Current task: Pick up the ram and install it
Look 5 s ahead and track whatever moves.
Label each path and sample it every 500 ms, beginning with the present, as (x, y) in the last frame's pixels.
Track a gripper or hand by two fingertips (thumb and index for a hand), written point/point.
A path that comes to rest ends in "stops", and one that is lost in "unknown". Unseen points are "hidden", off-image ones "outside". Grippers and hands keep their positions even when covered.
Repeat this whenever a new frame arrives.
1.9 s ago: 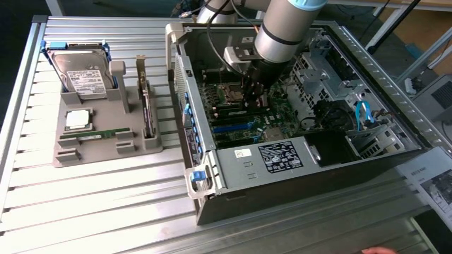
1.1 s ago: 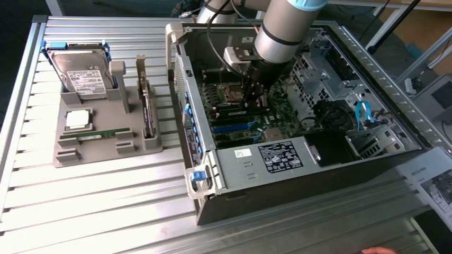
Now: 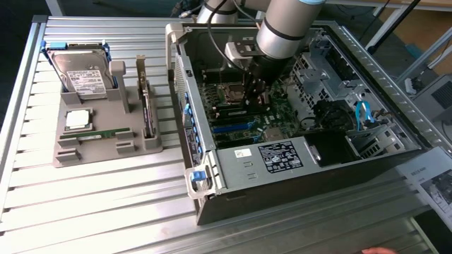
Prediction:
gripper: (238, 139)/(238, 139) (239, 136)/(239, 136) (240, 133)/(240, 133) (240, 130)/(240, 130) (241, 127)/(241, 127) (241, 124)/(241, 124) (242, 120)/(242, 121) (243, 117)/(243, 117) (243, 114)/(243, 114) (244, 111)/(244, 111) (244, 107)/(244, 107)

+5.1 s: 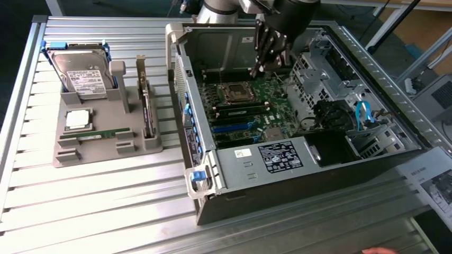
human hand: (374, 253)/(362, 251) (374, 253)/(362, 251) (374, 253)/(362, 251) (374, 253)/(362, 251) (374, 253)/(362, 251) (374, 253)/(362, 251) (375, 253)/(362, 248) (375, 252)/(363, 245) (375, 251)/(363, 241) (376, 251)/(363, 238) (367, 253)/(354, 250)
gripper: (244, 106)/(244, 107) (245, 104)/(245, 104) (245, 104)/(245, 104) (246, 104)/(246, 104) (249, 104)/(249, 104) (252, 104)/(252, 104) stops

